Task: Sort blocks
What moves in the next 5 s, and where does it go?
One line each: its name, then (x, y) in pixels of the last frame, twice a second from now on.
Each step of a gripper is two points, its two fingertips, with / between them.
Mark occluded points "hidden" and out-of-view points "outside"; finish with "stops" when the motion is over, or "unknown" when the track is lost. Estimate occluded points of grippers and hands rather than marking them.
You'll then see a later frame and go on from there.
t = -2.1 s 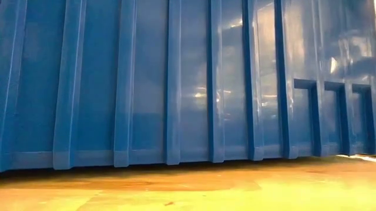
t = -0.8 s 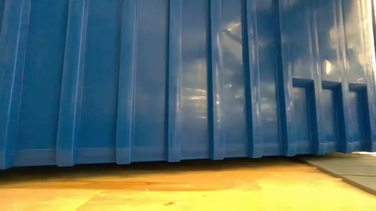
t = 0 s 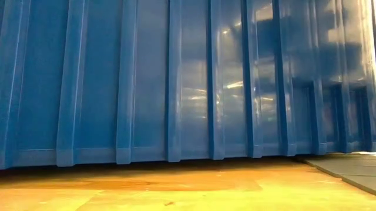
blue plastic bin: (187, 72) (182, 71) (182, 71) (180, 71) (178, 70) (176, 70) (176, 70) (176, 70) (176, 70) (176, 70) (177, 62)
grey foam mat: (350, 169) (354, 170) (354, 170) (357, 170) (361, 170) (363, 171) (361, 171) (360, 172) (360, 172) (355, 175) (350, 173)

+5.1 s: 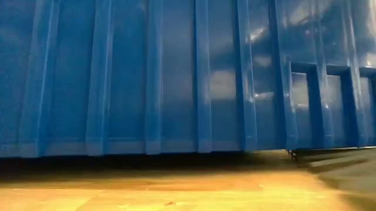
blue plastic bin: (177, 60) (162, 37) (163, 58) (169, 65) stops
grey foam mat: (349, 173) (345, 155) hidden hidden hidden hidden hidden hidden hidden hidden hidden

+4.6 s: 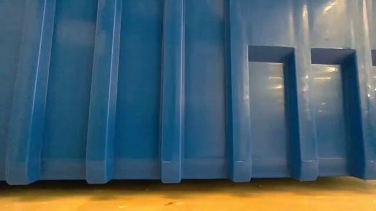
blue plastic bin: (169, 64) (169, 64) (169, 64) (169, 64) (169, 64) (167, 70) stops

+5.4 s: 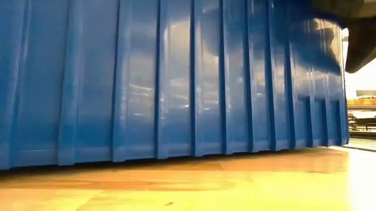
blue plastic bin: (160, 72) (150, 70) (147, 73) (147, 73) (145, 74) (144, 79) (180, 79) (187, 79) (181, 74) (183, 71) (184, 70)
black robot gripper: (350, 72)/(305, 47) (349, 64)/(300, 38) outside outside outside outside outside outside outside outside outside

